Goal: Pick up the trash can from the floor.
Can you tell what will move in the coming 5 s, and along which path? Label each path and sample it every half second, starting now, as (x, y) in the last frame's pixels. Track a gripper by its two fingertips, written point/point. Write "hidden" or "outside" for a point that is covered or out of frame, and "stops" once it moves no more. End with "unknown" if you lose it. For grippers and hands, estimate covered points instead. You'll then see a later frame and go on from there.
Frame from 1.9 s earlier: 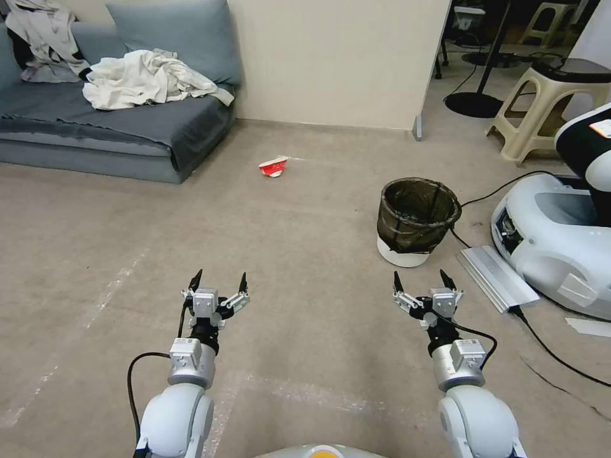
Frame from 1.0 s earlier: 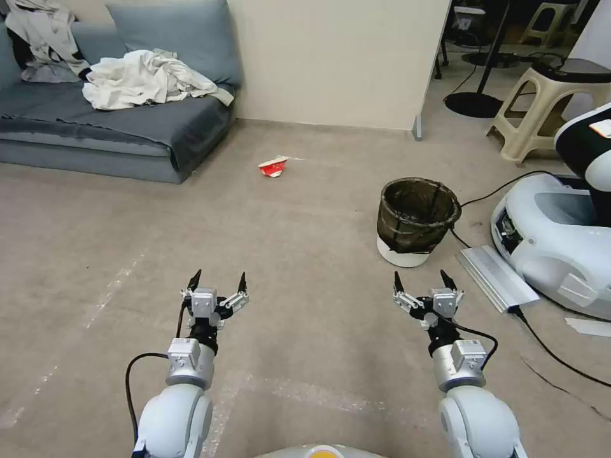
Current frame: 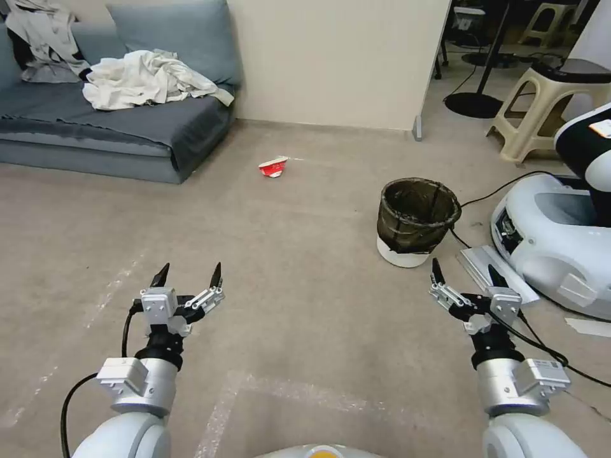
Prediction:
trash can with black liner: (417, 220) (416, 220) (402, 218) (366, 213) (350, 211) (353, 224) (358, 246) (363, 268) (368, 296) stops
robot's left gripper: (170, 264)/(222, 263) (170, 269)/(221, 267) (171, 270)/(221, 268) (170, 271)/(220, 269) (168, 270)/(219, 268) (168, 270)/(219, 268) (168, 271)/(219, 269) (170, 271)/(220, 268) (171, 271)/(221, 269) (204, 261)/(248, 263) (263, 253)/(299, 258)
robot's right gripper: (491, 262)/(436, 256) (495, 261)/(440, 254) (495, 261)/(440, 255) (497, 260)/(441, 254) (500, 259)/(444, 252) (498, 260)/(442, 253) (498, 260)/(442, 253) (500, 258)/(444, 252) (500, 258)/(444, 251) (501, 262)/(444, 256) (509, 270)/(451, 261)

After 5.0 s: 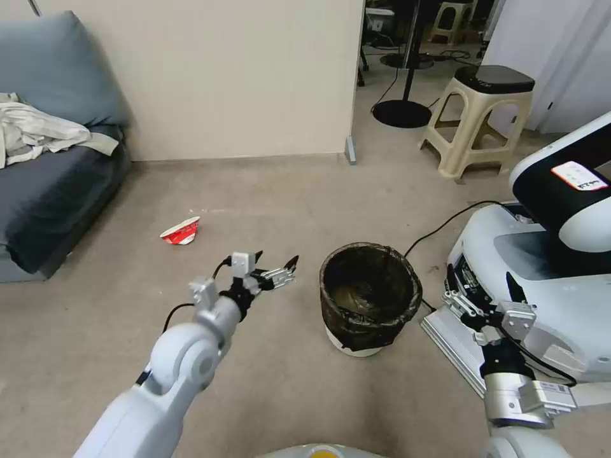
robot's left gripper: (263, 253)/(299, 258) (284, 263)/(319, 264) (294, 272)/(331, 276) (301, 267)/(338, 271) (305, 262)/(342, 266) (303, 266)/(338, 270) (304, 272)/(339, 276) (310, 283)/(333, 286) (319, 287)/(326, 288) (322, 289)/(323, 289) (320, 272)/(321, 272)
robot's right gripper: (509, 270)/(451, 261) (513, 272)/(455, 262) (517, 273)/(458, 263) (520, 273)/(461, 262) (521, 273)/(462, 263) stops

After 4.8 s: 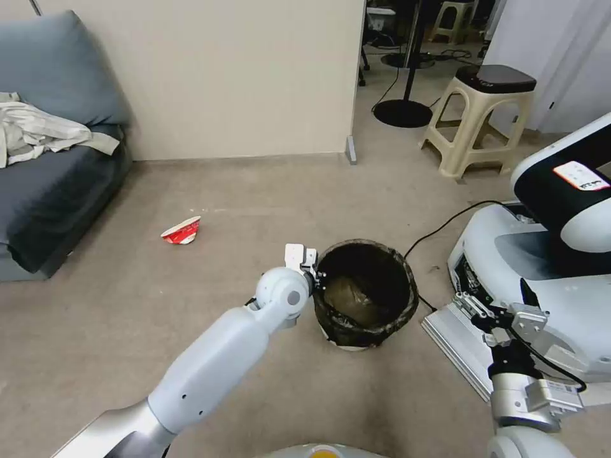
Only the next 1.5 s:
trash can with black liner: (364, 294) (361, 283) (358, 273) (356, 266)
robot's left gripper: (320, 276)/(320, 276) (323, 267)/(323, 267) (315, 256)/(315, 256) (307, 252)/(307, 252)

